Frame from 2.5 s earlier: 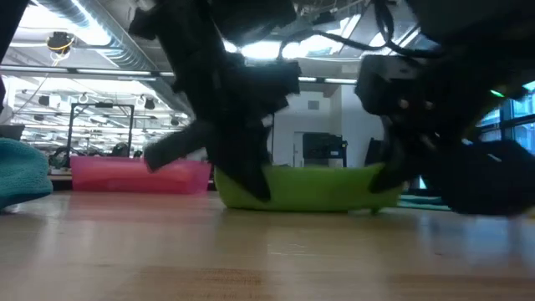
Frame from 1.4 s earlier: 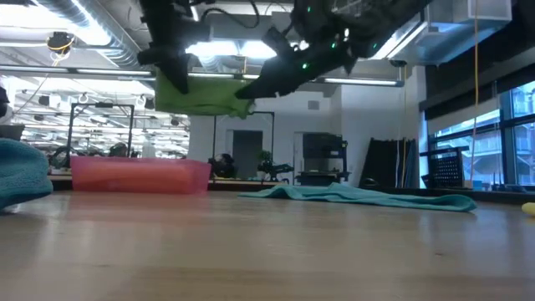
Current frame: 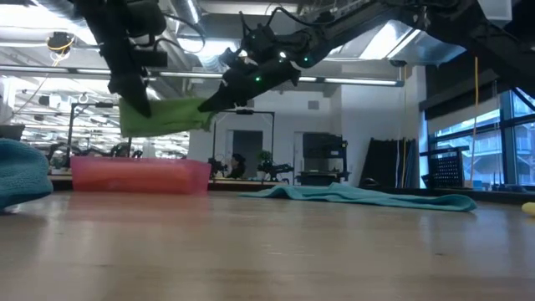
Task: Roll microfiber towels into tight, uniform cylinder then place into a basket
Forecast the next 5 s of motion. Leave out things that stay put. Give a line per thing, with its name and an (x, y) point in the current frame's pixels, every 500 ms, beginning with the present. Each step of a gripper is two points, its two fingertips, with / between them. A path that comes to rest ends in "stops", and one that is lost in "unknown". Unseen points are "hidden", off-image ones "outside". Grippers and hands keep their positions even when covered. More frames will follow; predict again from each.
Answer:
green microfiber towel: (165, 117) (170, 119) (175, 121) (181, 123) (161, 147) (173, 141) (162, 151) (161, 149) (173, 137) (184, 125) (239, 115)
robot's left gripper: (141, 117)/(141, 117) (132, 119)/(132, 119) (131, 118)/(131, 118) (173, 109)/(173, 109) (158, 136)/(158, 136) (172, 119)/(172, 119) (168, 143)/(168, 143) (142, 149)/(142, 149) (147, 149)/(147, 149) (175, 104)/(175, 104) (228, 91)/(228, 91)
robot's right gripper: (204, 105)/(204, 105) (204, 112)/(205, 113) (206, 115)/(209, 117) (222, 97)/(221, 103) (225, 96)/(222, 103) (225, 96)/(222, 103) (224, 95)/(221, 102) (222, 93)/(218, 100) (229, 93)/(226, 99) (248, 82)/(244, 90) (278, 21)/(273, 30)

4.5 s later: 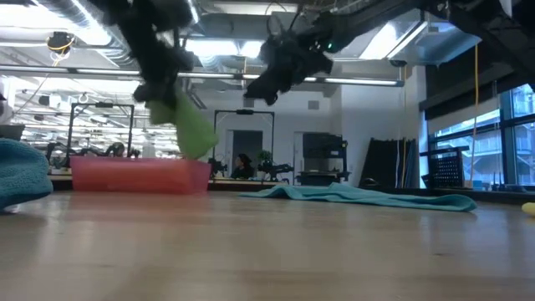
green microfiber towel: (184, 125) (239, 115) (242, 163) (219, 171) (210, 170) (210, 166) (207, 157) (214, 157) (217, 164) (220, 171) (221, 181)
robot's left gripper: (175, 104)/(175, 104) (228, 91)/(228, 91) (234, 134)/(234, 134) (189, 151)/(189, 151) (191, 148)/(191, 148) (194, 147)/(194, 147) (198, 127)/(198, 127) (199, 126)/(199, 126) (200, 126)/(200, 126) (196, 152)/(196, 152) (179, 185)/(179, 185)
robot's right gripper: (248, 82)/(244, 90) (278, 21)/(273, 30) (278, 46)/(273, 55) (261, 109)/(256, 115) (253, 130)/(251, 138) (222, 152)/(229, 162) (223, 167)/(237, 165) (236, 168)/(238, 167) (263, 125)/(263, 125) (275, 153)/(275, 152) (275, 188)/(274, 186)

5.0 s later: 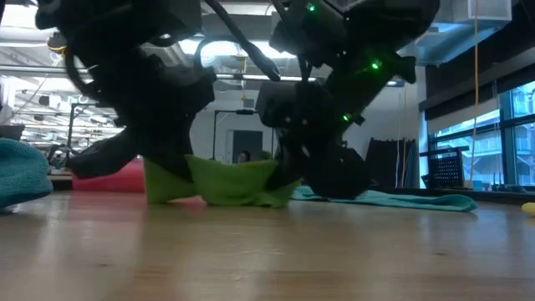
green microfiber towel: (221, 181) (208, 188) (189, 185) (181, 185) (186, 181) (214, 166) (222, 179) (221, 186) (218, 187) (215, 187) (215, 185)
robot's left gripper: (179, 185)/(179, 185) (160, 206)/(160, 206) (138, 206)/(138, 206) (140, 200)/(140, 200) (151, 194)/(151, 194) (187, 167)/(187, 167) (175, 193)/(175, 193) (167, 211)/(167, 211) (170, 218)/(169, 218) (169, 197)/(156, 208) (183, 154)/(171, 166)
robot's right gripper: (275, 188)/(274, 186) (277, 213)/(275, 210) (294, 204)/(280, 195) (251, 182)/(252, 179) (244, 172)/(242, 168) (260, 132)/(260, 132) (288, 181)/(287, 180) (302, 189)/(302, 189) (297, 189)/(297, 190) (286, 197)/(286, 198) (282, 194)/(283, 195)

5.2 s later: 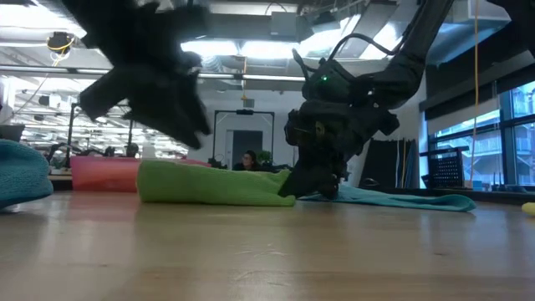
green microfiber towel: (215, 184) (219, 185) (223, 185) (229, 186) (237, 186) (240, 185) (241, 184) (239, 185) (237, 186) (241, 186) (245, 185)
robot's left gripper: (209, 135)/(200, 149) (228, 179)/(223, 200) (231, 170)/(225, 192) (235, 182)/(226, 202) (239, 195)/(228, 215) (239, 195)/(228, 214) (247, 185)/(235, 205) (245, 176)/(233, 197) (247, 174)/(236, 194) (249, 157)/(237, 179) (251, 172)/(233, 195)
robot's right gripper: (281, 193)/(281, 194) (280, 191)/(281, 192) (281, 191)/(281, 192) (281, 191)/(281, 192) (282, 188)/(282, 191) (296, 182)/(297, 190) (321, 159)/(322, 163) (283, 124)/(283, 128) (275, 173)/(275, 173) (278, 189)/(278, 189) (281, 190)/(281, 190)

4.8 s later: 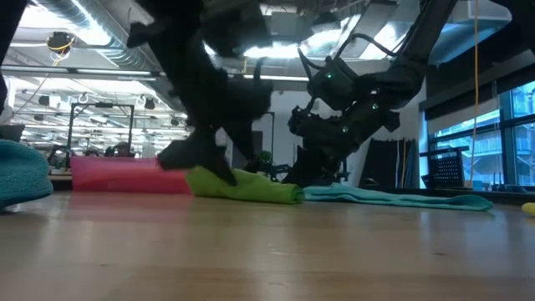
green microfiber towel: (242, 185) (250, 185) (252, 184) (241, 186) (195, 129) (166, 126) (160, 151) (156, 156) (153, 167) (152, 174) (160, 176)
robot's left gripper: (251, 161)/(234, 183) (254, 174)/(236, 197) (265, 181)/(250, 200) (243, 191)/(242, 192) (210, 117)/(210, 117) (174, 119)/(174, 119) (170, 146)/(170, 146) (171, 155)/(171, 155) (170, 170)/(170, 170) (157, 186)/(155, 187) (177, 175)/(167, 180)
robot's right gripper: (279, 188)/(279, 189) (284, 191)/(284, 191) (285, 193)/(285, 193) (287, 172)/(287, 173) (298, 109)/(299, 114) (298, 112)/(299, 117) (304, 122)/(304, 127) (303, 120)/(303, 125) (303, 120)/(303, 125) (301, 116)/(301, 121) (299, 114)/(299, 119)

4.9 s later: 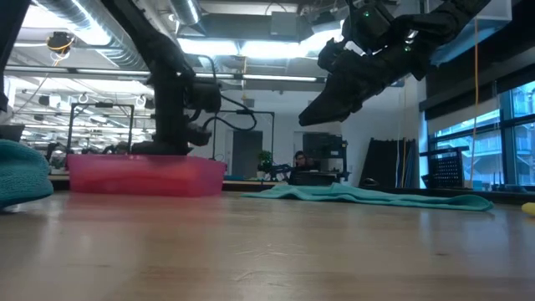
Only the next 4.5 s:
robot's left gripper: (175, 178)/(167, 182) (177, 159)/(166, 166) (154, 139)/(149, 138) (136, 157)/(136, 157) (133, 168)/(133, 168) (142, 163)/(142, 163) (120, 175)/(120, 175) (111, 158)/(111, 158) (123, 147)/(123, 147) (148, 162)/(148, 162)

